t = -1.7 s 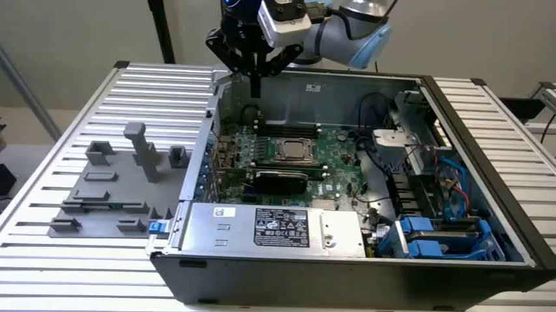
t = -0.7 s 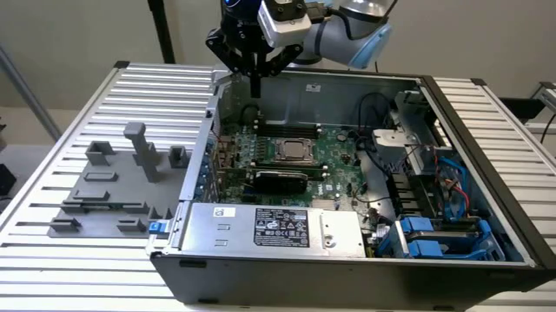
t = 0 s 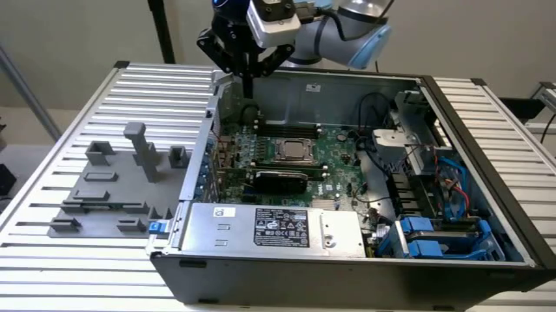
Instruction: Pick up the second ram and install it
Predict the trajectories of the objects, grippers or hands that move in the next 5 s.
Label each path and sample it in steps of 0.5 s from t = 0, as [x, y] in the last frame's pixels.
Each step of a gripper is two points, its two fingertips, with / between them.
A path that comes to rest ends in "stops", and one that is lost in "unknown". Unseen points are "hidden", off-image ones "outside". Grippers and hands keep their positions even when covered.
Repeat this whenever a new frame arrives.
gripper: [247, 95]/[246, 95] [231, 96]/[231, 96] [216, 98]/[215, 98] [200, 99]/[199, 99] [184, 101]/[183, 101] [167, 103]/[167, 103] [150, 105]/[150, 105] [134, 108]/[133, 108] [117, 111]/[117, 111] [101, 115]/[100, 115] [85, 120]/[84, 120]

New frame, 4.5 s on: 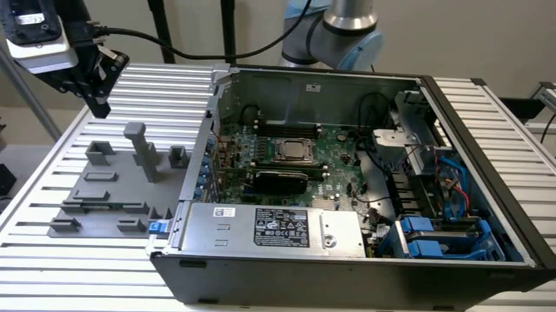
gripper: [101, 115]/[100, 115] [85, 120]/[84, 120] [72, 124]/[71, 124] [71, 127]/[71, 127] stops

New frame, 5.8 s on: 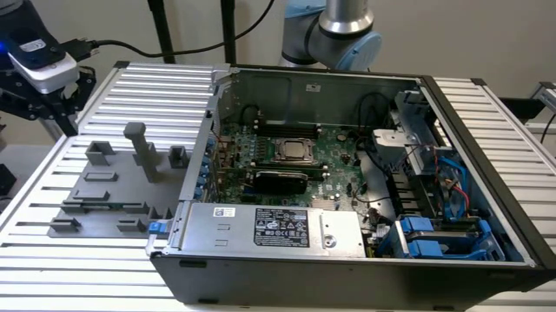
gripper: [73, 133]/[72, 133] [73, 134]/[73, 134] [73, 136]/[73, 136] [74, 138]/[73, 138] [74, 140]/[74, 140] [75, 142]/[74, 142] [75, 144]/[75, 144] [76, 146]/[76, 146] [77, 148]/[76, 148] stops

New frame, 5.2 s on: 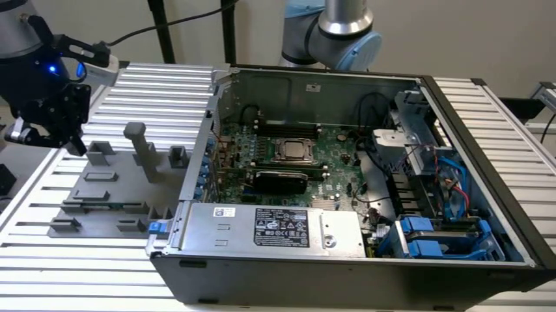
gripper: [78, 153]/[78, 153] [79, 155]/[79, 155] [80, 157]/[79, 158] [83, 160]/[83, 160] [91, 164]/[91, 164] [93, 169]/[93, 169] [98, 170]/[93, 179] [101, 172]/[94, 185] [102, 177]/[95, 190] [103, 183]/[96, 196] [104, 187]/[98, 200]

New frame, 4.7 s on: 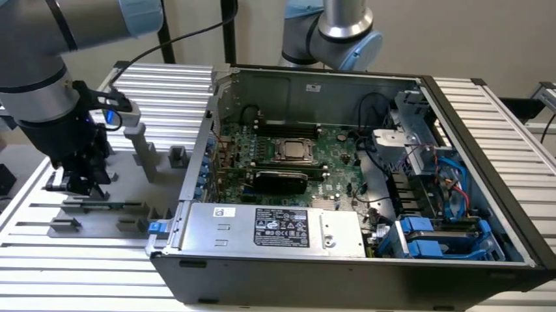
gripper: [103, 185]/[97, 198] [104, 189]/[98, 202] [106, 193]/[100, 206] [108, 196]/[102, 209] [109, 199]/[104, 212] [110, 201]/[105, 213] [110, 201]/[104, 214] [109, 202]/[104, 213] [109, 203]/[105, 212] stops

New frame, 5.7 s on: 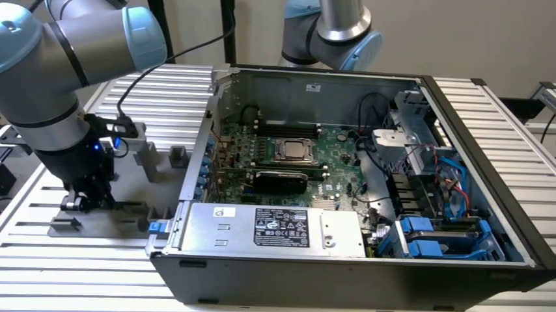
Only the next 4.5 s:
green RAM stick: [104, 206] [103, 204] [101, 202] [100, 200] [97, 196] [93, 188] [89, 179] [84, 171] [81, 161] [82, 150]
gripper: [107, 206]/[107, 208] [107, 206]/[107, 208] [107, 206]/[106, 208] [105, 203]/[104, 204] [101, 196]/[100, 198] [96, 188]/[95, 190] [90, 180]/[89, 181] [86, 170]/[85, 172] [84, 161]/[83, 163] [87, 150]/[86, 152]

